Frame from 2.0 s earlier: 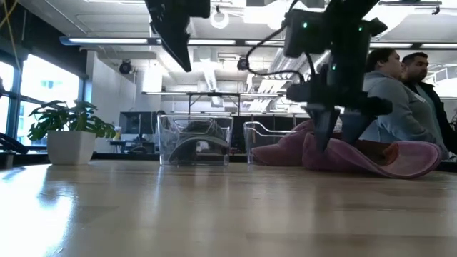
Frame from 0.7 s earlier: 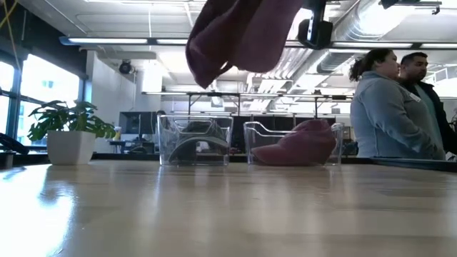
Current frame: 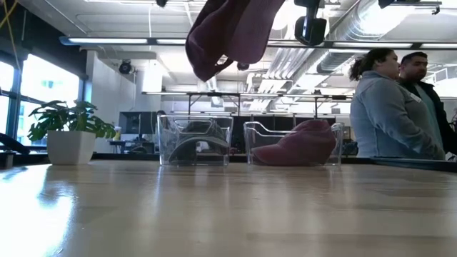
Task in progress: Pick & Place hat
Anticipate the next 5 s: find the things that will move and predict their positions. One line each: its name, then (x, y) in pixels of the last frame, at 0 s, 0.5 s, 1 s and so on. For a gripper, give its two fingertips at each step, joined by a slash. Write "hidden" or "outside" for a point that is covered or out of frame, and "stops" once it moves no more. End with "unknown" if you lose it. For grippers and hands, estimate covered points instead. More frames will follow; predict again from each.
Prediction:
pink baseball cap: (233, 29) (235, 31) (235, 23) (224, 17) (222, 67) (241, 117) (286, 147) (303, 156) (305, 158) (317, 158) (337, 157)
robot's left gripper: outside (211, 24)/(216, 15) (223, 18)/(224, 15) outside outside (240, 66)/(240, 66) (275, 78)/(272, 63) (193, 76)/(208, 50) (175, 111)/(202, 89) (235, 115)/(250, 92) (253, 74)/(254, 74)
robot's right gripper: outside outside outside outside (328, 42)/(329, 67) (345, 43)/(343, 65) (402, 48)/(389, 71) (367, 33)/(357, 53) (293, 112)/(293, 112) (298, 160)/(298, 160) (321, 180)/(321, 180)

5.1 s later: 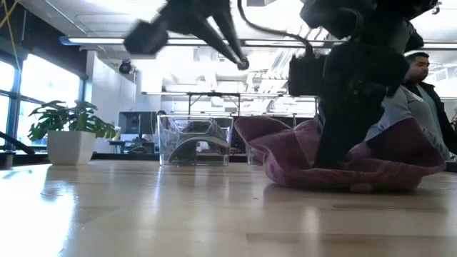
pink baseball cap: (341, 157) (341, 157) (345, 156) (351, 151) (333, 144) (319, 143) (306, 143) (298, 143) (291, 145) (281, 146) (268, 149)
robot's left gripper: (239, 63)/(241, 61) (227, 124)/(261, 95) (261, 128)/(283, 107) (288, 90)/(289, 88) (280, 72)/(280, 71) (257, 76)/(258, 76) (255, 78)/(255, 78) (265, 70)/(265, 70) (240, 86)/(240, 86) (248, 78)/(251, 76) (180, 72)/(203, 58)
robot's right gripper: (319, 173)/(319, 173) (313, 150)/(313, 150) (333, 139)/(333, 139) (303, 138)/(303, 138) (300, 155)/(300, 155) (308, 162)/(308, 162) (290, 98)/(290, 98) (258, 154)/(258, 154) (302, 130)/(302, 130) (330, 169)/(330, 169) (336, 105)/(326, 115)

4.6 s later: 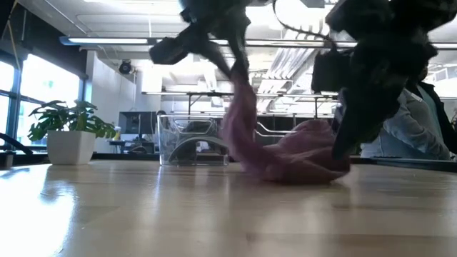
pink baseball cap: (278, 146) (265, 149) (259, 141) (262, 114) (266, 87) (273, 74) (283, 82) (293, 90) (290, 125) (294, 131) (296, 133)
robot's left gripper: (240, 83)/(248, 78) (168, 69)/(189, 57) (67, 70)/(73, 56) (63, 32)/(61, 13) (89, 20)/outside (101, 13)/outside (152, 17)/outside (196, 31)/(203, 20) (215, 48)/(224, 39) (242, 69)/(251, 61) (255, 104)/(264, 99)
robot's right gripper: (334, 156)/(334, 156) (338, 104)/(320, 118) (276, 182)/(256, 170) (267, 182)/(265, 181) (243, 51)/(244, 53) (253, 9)/(253, 11) (267, 40)/(267, 41) (275, 55)/(275, 56) (278, 83)/(279, 84) (298, 111)/(300, 111) (304, 106)/(308, 108)

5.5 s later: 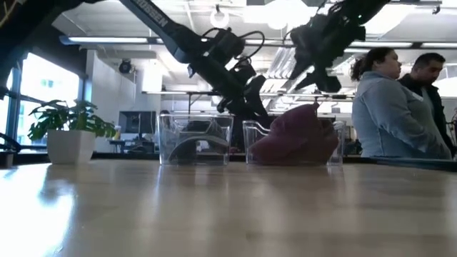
pink baseball cap: (297, 133) (299, 135) (300, 136) (302, 136) (304, 139) (306, 140) stops
robot's left gripper: (258, 118)/(267, 115) (261, 110)/(270, 107) (253, 67)/(262, 62) (236, 56)/(246, 53) (225, 52)/(235, 49) (204, 41)/(212, 35) (173, 4)/outside (41, 13)/outside outside outside outside
robot's right gripper: (289, 79)/(294, 87) (314, 115)/(315, 116) (293, 115)/(293, 115) (306, 140)/(306, 140) (303, 99)/(303, 99) (320, 134)/(320, 134) (311, 119)/(311, 119) (296, 65)/(296, 65) (284, 36)/(284, 36) (283, 7)/(283, 8) (285, 6)/(285, 6)

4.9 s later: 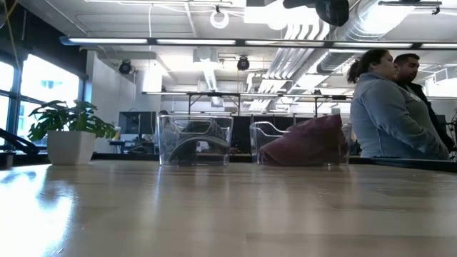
dark gray baseball cap: hidden hidden hidden hidden (84, 113) (186, 114) (201, 137) (202, 141) (203, 141) (225, 141) (248, 141)
robot's left gripper: outside outside outside outside outside (224, 59)/(224, 59) (244, 91)/(247, 87) (109, 78)/(105, 58) (92, 151)/(102, 141) (101, 145)/(111, 129) (138, 153)/(148, 133)
robot's right gripper: (284, 6)/(284, 7) (293, 13)/(293, 14) (294, 13)/(294, 13) (294, 13)/(294, 13) (313, 9)/(313, 10) (348, 14)/(348, 17) (368, 19)/(368, 28) (358, 16)/(358, 29) (349, 3)/(349, 19) outside/(345, 9) outside/(339, 3)

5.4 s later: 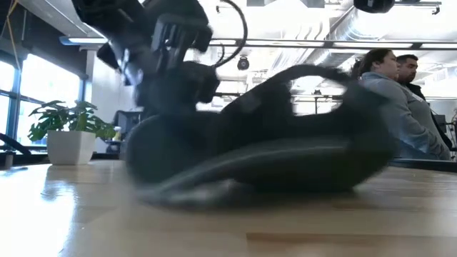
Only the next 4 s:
dark gray baseball cap: (266, 141) (268, 6) (275, 0) (287, 0) (292, 1) (294, 0) (299, 1) (295, 0) (293, 0)
robot's left gripper: (197, 152)/(198, 149) (240, 22)/(240, 22) outside outside outside outside outside outside outside
robot's right gripper: outside outside outside outside (268, 18)/(268, 18) outside outside outside outside

